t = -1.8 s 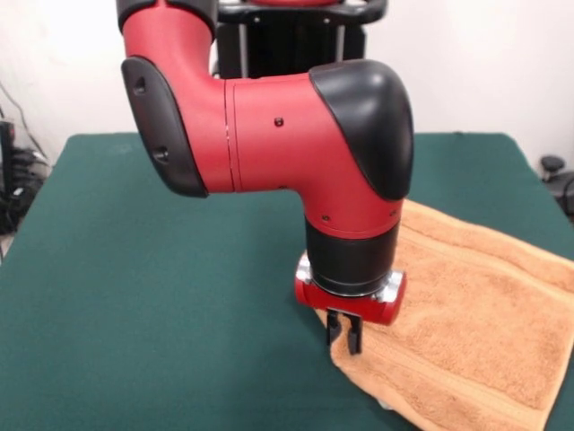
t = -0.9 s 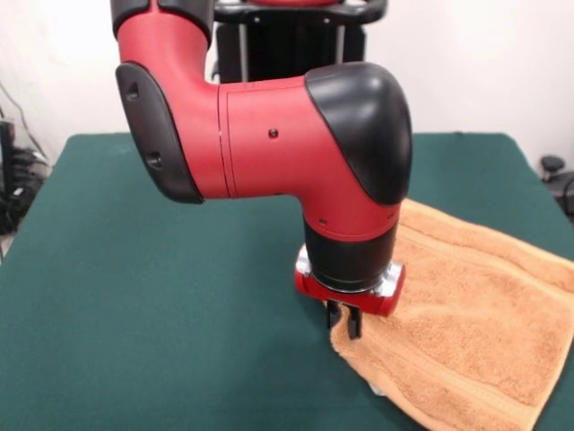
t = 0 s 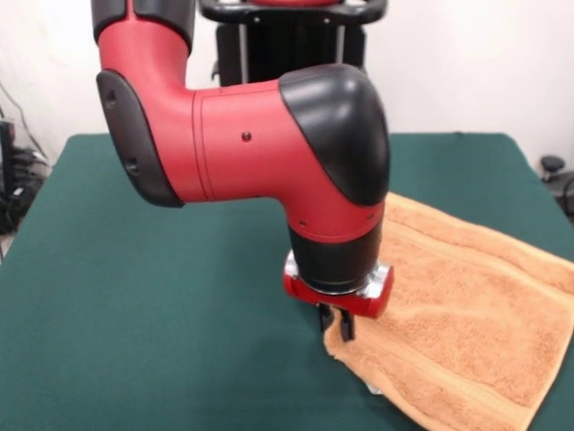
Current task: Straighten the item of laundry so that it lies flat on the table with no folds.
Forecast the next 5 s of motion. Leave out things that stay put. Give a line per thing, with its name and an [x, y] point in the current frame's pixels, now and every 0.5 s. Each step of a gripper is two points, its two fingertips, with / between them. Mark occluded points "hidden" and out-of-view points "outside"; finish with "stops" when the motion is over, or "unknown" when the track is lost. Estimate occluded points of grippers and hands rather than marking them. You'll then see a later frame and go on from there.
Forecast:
gripper: [341, 342]/[338, 341] [338, 350]/[335, 349] [339, 349]/[336, 349] [339, 349]/[336, 349] [340, 349]/[337, 349] [372, 348]/[335, 349] [372, 348]/[335, 349] [355, 349]/[332, 349] [342, 352]/[339, 352] stops

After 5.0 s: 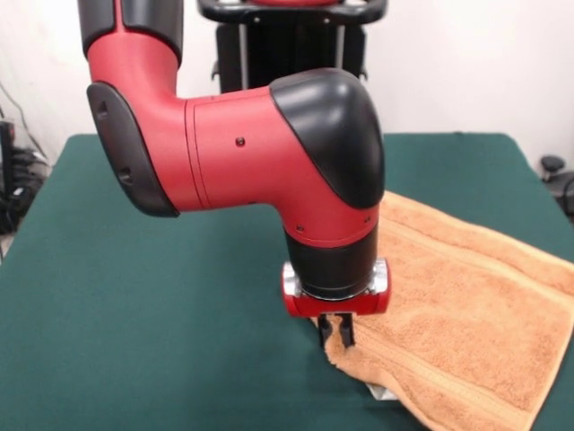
orange towel: [448, 313] [448, 312] [446, 312] [444, 312] [444, 311] [442, 312] [438, 313] stops
gripper: [342, 349]/[340, 349] [344, 333]/[342, 333] [340, 321]/[338, 321] [339, 314]/[337, 314] [342, 303]/[339, 302] [335, 312]/[333, 312] [346, 315]/[308, 312] [332, 316]/[294, 312] [329, 359]/[292, 355] [329, 362]/[292, 356] [328, 364]/[292, 358]

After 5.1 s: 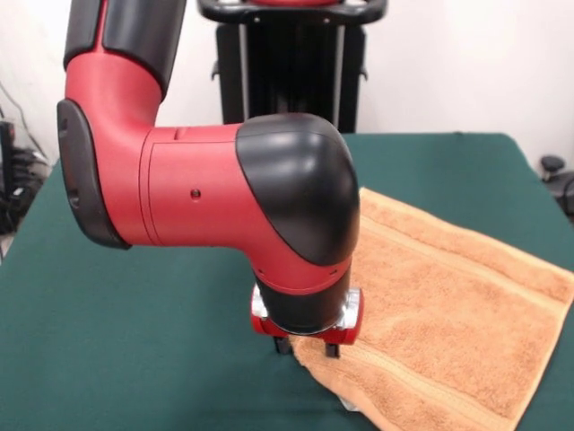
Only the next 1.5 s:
gripper: [327, 364]/[293, 358] [328, 364]/[293, 357] [324, 363]/[306, 360] [324, 363]/[306, 359]

